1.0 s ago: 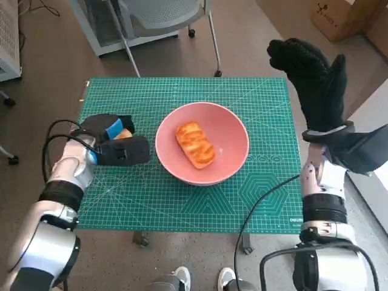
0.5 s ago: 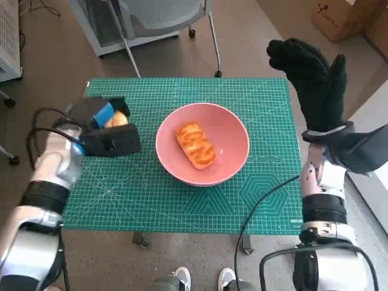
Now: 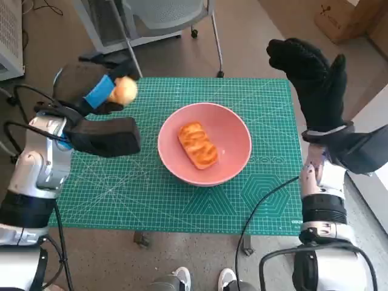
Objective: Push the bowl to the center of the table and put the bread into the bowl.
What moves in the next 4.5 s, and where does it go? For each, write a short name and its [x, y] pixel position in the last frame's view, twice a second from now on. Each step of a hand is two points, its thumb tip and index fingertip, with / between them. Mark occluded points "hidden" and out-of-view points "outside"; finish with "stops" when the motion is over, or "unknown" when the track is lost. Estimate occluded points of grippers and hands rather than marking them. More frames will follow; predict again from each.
round bread bun: [119, 90] [165, 91] [192, 115] [191, 121] [201, 130] [212, 138] [218, 140] stops
hand on the left: [121, 107]/[137, 74] [163, 110]/[187, 76] [187, 132]/[213, 105] [187, 137]/[210, 112] [189, 141]/[212, 101] [190, 144]/[213, 92] [184, 135]/[196, 75] [149, 99]/[129, 32] [121, 105]/[105, 42] [106, 109]/[98, 53]
hand on the right: [341, 55]/[270, 44] [339, 55]/[268, 44] [340, 55]/[267, 43] [343, 59]/[270, 47] [342, 61]/[270, 48] [340, 62]/[269, 49] [336, 62]/[267, 50] [333, 56]/[262, 45] [327, 52]/[256, 43] [317, 52]/[249, 44]

